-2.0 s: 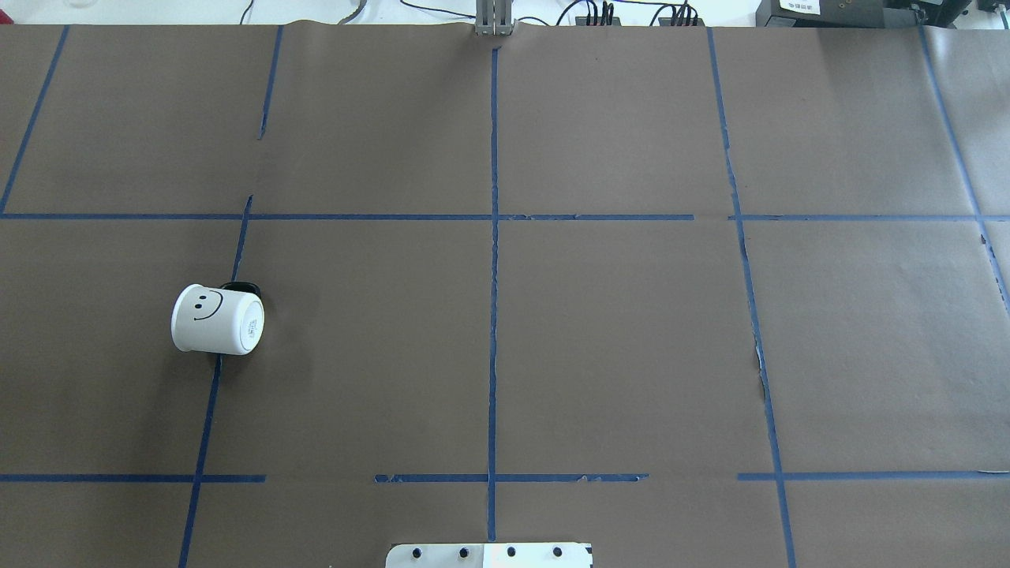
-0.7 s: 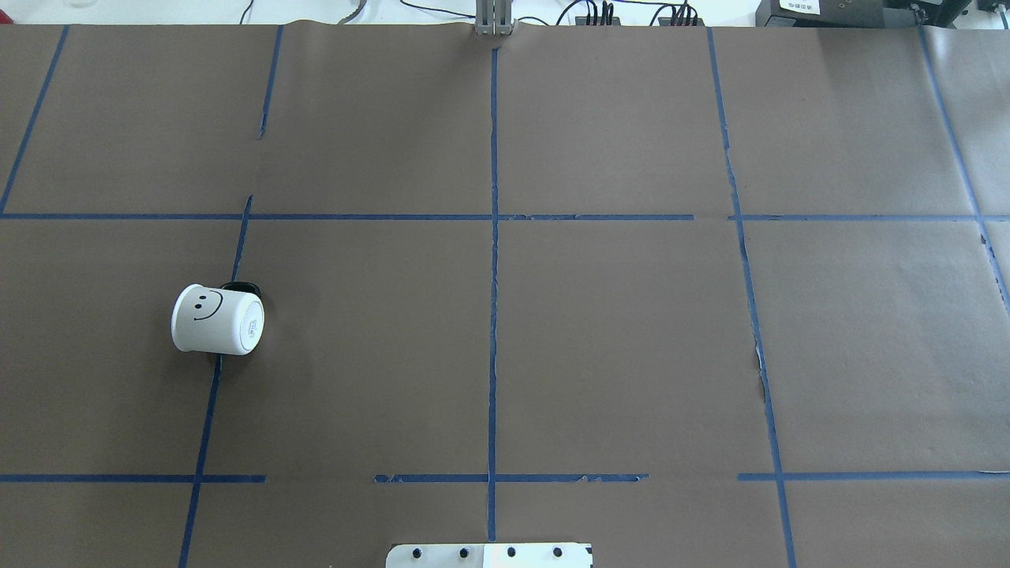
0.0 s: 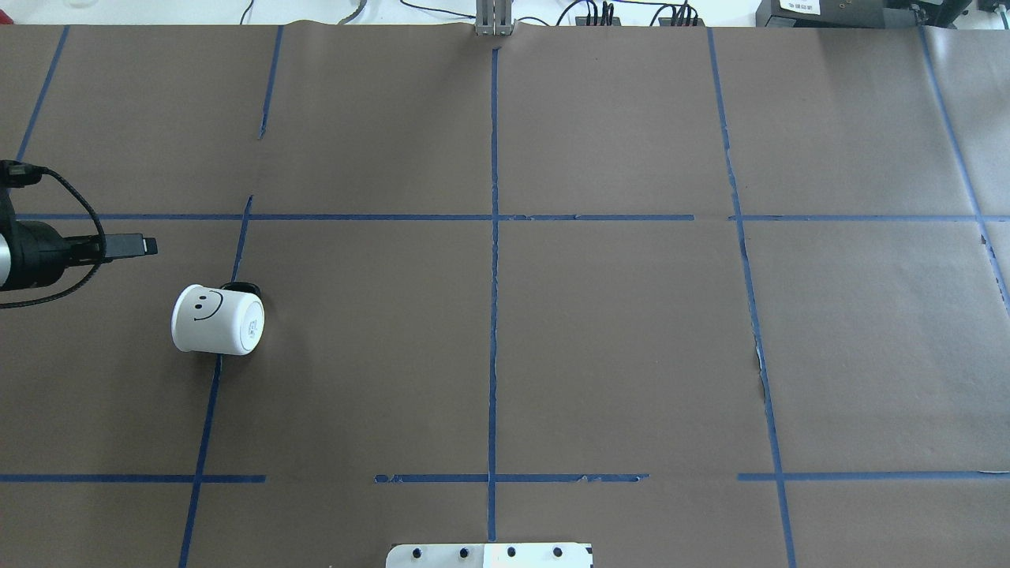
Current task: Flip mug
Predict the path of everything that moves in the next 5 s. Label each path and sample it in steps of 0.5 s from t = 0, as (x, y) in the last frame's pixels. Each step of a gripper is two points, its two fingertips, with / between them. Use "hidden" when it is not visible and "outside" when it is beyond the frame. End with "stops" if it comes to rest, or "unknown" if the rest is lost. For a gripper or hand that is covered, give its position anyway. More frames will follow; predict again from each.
white smiley mug with black handle: (218, 319) (218, 319) (218, 319) (218, 319) (223, 326) (240, 317) (281, 279) (334, 247) (397, 255) (463, 283) (489, 301)
robot's left gripper: (96, 251)/(150, 246) (148, 264)/(188, 251) (153, 273)/(181, 260) (195, 288)/(213, 276) (211, 313)/(227, 301) (240, 324)/(246, 318) (291, 265)/(292, 263) (334, 235)/(335, 233) (431, 206)/(434, 203) (498, 255)/(501, 253) (512, 303)/(523, 298)

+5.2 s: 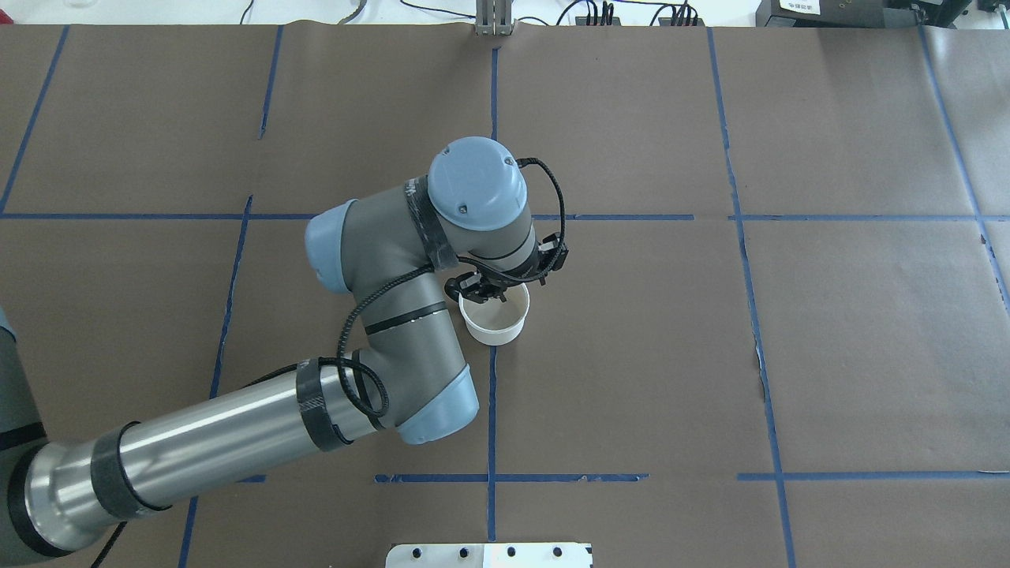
robot's left gripper: (506, 295)/(531, 284) (341, 220)/(407, 200) (62, 159)/(130, 173) outside outside outside stops

